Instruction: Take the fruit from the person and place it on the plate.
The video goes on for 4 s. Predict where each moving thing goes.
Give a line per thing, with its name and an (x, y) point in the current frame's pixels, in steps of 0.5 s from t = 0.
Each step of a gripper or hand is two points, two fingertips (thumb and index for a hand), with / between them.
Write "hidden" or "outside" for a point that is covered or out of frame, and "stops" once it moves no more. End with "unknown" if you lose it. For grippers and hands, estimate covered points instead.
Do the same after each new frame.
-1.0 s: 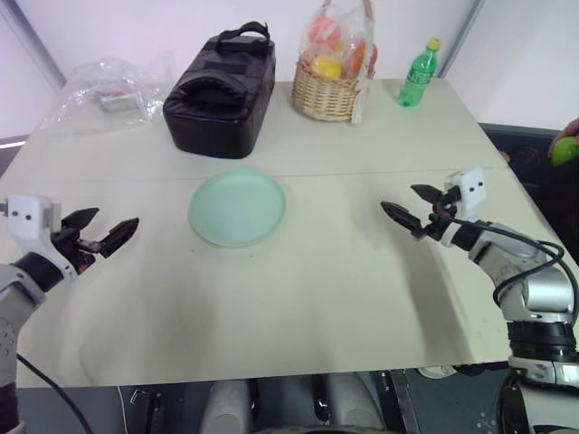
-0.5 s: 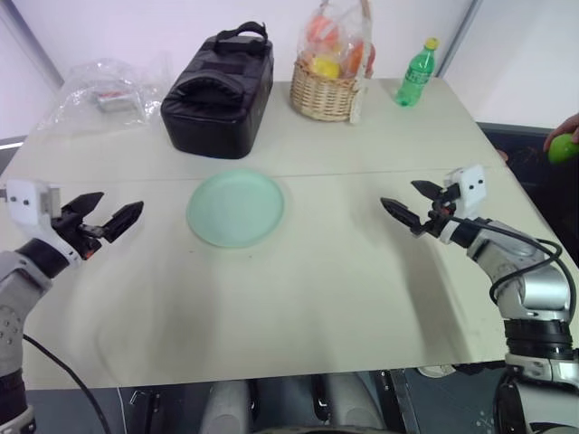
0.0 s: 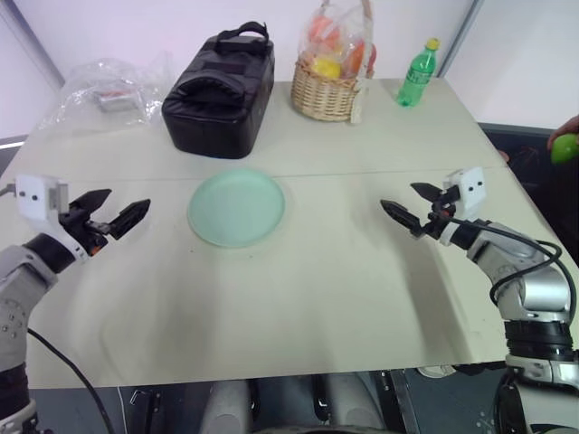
green apple: (566, 149) (560, 133) (470, 121) (380, 110) (365, 108) (367, 106) (366, 103) (318, 146) (268, 179)
left gripper: (112, 190)/(151, 199) (109, 189)/(148, 199) (128, 173)/(162, 193) (146, 157)/(175, 187) (157, 148)/(184, 179) (160, 151)/(187, 181) (160, 158)/(189, 186) (144, 183)/(175, 207) (123, 204)/(159, 223)
right gripper: (380, 201)/(410, 184) (379, 200)/(409, 184) (388, 189)/(418, 176) (396, 178)/(426, 169) (382, 126)/(411, 120) (361, 111)/(391, 103) (349, 102)/(382, 94) (301, 148)/(330, 135) (248, 182)/(276, 160)
human hand: (577, 140)/(548, 149) (574, 127)/(541, 133) (484, 107)/(444, 123) (394, 87)/(346, 113) (382, 83)/(330, 111) (385, 80)/(328, 110) (386, 75)/(325, 107) (396, 96)/(372, 110) (527, 152)/(520, 150)

